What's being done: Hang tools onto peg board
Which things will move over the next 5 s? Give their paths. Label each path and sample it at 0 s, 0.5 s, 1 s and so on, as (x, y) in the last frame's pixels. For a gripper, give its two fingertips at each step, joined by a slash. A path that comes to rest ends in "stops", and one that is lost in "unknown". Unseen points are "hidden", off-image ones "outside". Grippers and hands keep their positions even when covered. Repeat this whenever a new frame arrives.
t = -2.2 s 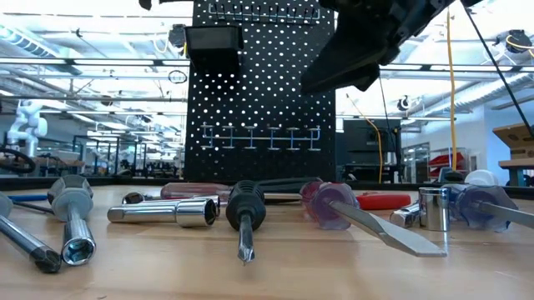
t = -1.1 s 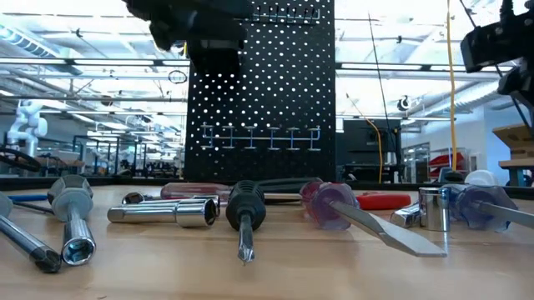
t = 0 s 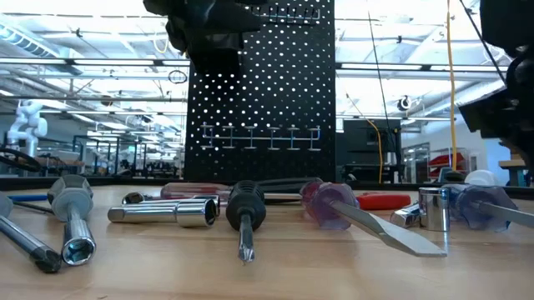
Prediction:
robot's left gripper: (260, 23)/outside (261, 27)/(267, 5) (261, 28)/(266, 7) (261, 26)/(265, 2) (256, 19)/outside outside outside outside outside outside outside
robot's right gripper: outside outside outside outside outside (414, 41)/(406, 50) outside outside outside outside outside

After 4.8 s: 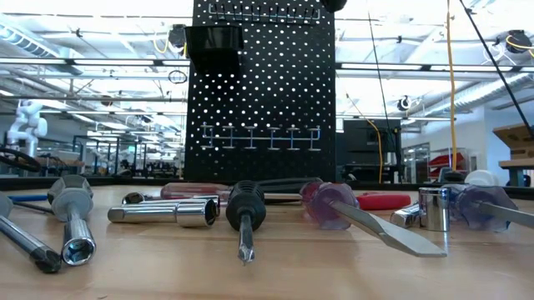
robot's left gripper: outside outside outside outside outside (211, 16)/(213, 12) (208, 30)/(214, 22) (210, 15)/(216, 2) outside outside (165, 20)/outside
robot's right gripper: outside outside (331, 19)/(333, 30) (333, 26)/(333, 37) (329, 20)/(330, 32) (328, 21)/(330, 32) (329, 21)/(330, 33) (331, 26)/(332, 36) (355, 32)/(350, 46) (360, 64)/(353, 77) (432, 166)/(406, 172)

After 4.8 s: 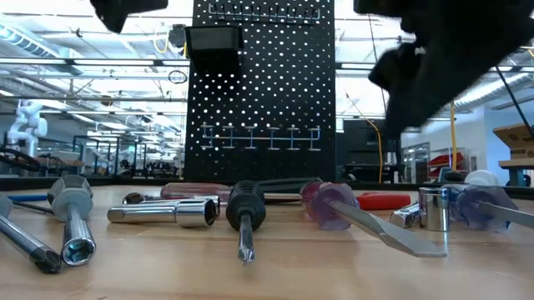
chrome socket: (434, 209) (434, 209) (426, 208) (385, 128) hidden hidden hidden hidden hidden hidden hidden
chrome socket extension bar: (419, 212) (419, 212) (404, 209) (404, 209) (404, 209) (406, 209) stops
robot's left gripper: (167, 3)/outside (169, 37)/(158, 19) (175, 49)/(165, 33) outside outside outside outside outside outside outside outside
robot's right gripper: (409, 130)/(389, 140) (450, 195)/(417, 197) (424, 226)/(414, 222) (373, 129)/(368, 133) outside outside outside outside outside outside outside

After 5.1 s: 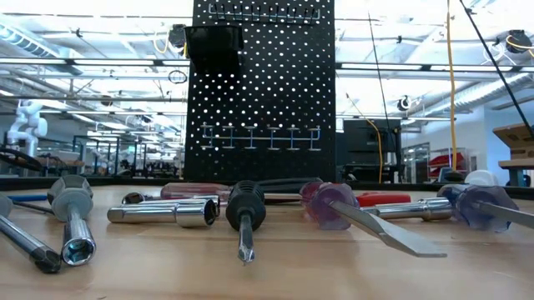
black Phillips screwdriver: (246, 217) (246, 217) (246, 217) (246, 217) (246, 217) (246, 217) (246, 217) (246, 217) (246, 217) (246, 217) (257, 217)
robot's left gripper: outside outside outside (207, 18)/(210, 15) (206, 24)/(213, 15) outside outside (128, 10)/outside (136, 27)/(112, 8) (141, 31)/(122, 15) (142, 30)/(122, 14)
robot's right gripper: outside outside outside outside outside outside outside (292, 31)/(290, 45) (233, 92)/(234, 101) (191, 167)/(198, 164) (194, 204)/(200, 197)

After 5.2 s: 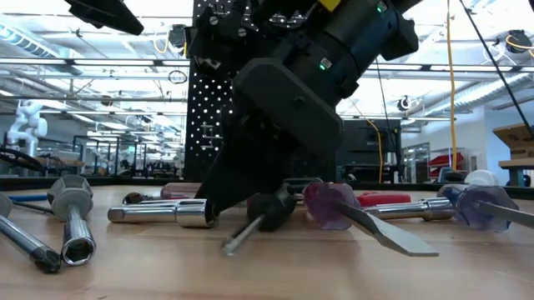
chrome socket extension bar: (178, 207) (189, 208) (224, 83) (216, 52) (212, 47) (210, 45) (210, 46) (211, 47) (208, 38) (206, 25) (205, 11)
black Phillips screwdriver: (262, 217) (270, 216) (300, 210) stops
purple flathead screwdriver: (359, 217) (360, 217) (344, 213) stops
robot's left gripper: (142, 30)/(123, 14) (139, 29)/(119, 11) (163, 19)/(134, 13) (197, 12)/(169, 13) (221, 43)/(203, 49) (229, 44)/(214, 48) (231, 51)/(223, 52) (228, 53)/(225, 53) (228, 51)/(226, 51) outside outside
robot's right gripper: (199, 222)/(204, 213) (231, 213)/(232, 209) (258, 90)/(257, 93) (249, 59)/(249, 62) (241, 51)/(242, 55) (240, 55)/(242, 57) (240, 55)/(242, 57) (241, 58)/(243, 59) (259, 67)/(263, 71) (313, 78)/(314, 74) (315, 80)/(317, 77)

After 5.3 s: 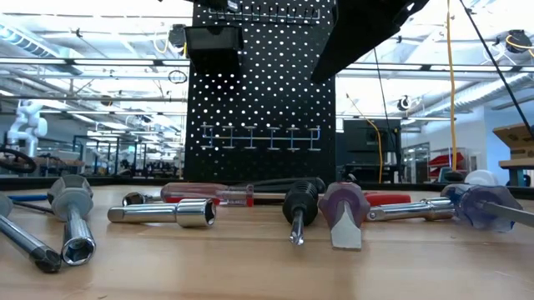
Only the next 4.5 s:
chrome socket extension bar: (204, 3) (207, 14) hidden hidden hidden hidden hidden hidden hidden hidden
chrome socket extension bar: (162, 213) (162, 213) (162, 213) (162, 213) (162, 213) (162, 213) (162, 213) (182, 179) (203, 144) (210, 76)
robot's left gripper: (221, 5)/(223, 4) (222, 17)/(225, 15) (218, 15)/(225, 11) outside outside (153, 13)/outside (162, 40)/(149, 23) (163, 38)/(149, 20) (153, 27)/(134, 6) (161, 8)/outside
robot's right gripper: (316, 81)/(317, 78) (316, 81)/(317, 78) (317, 81)/(318, 78) (329, 87)/(326, 86) (266, 24)/(262, 48) (197, 110)/(208, 120) (169, 207)/(192, 198) (197, 219)/(202, 215) (232, 147)/(235, 147) (244, 77)/(246, 79)

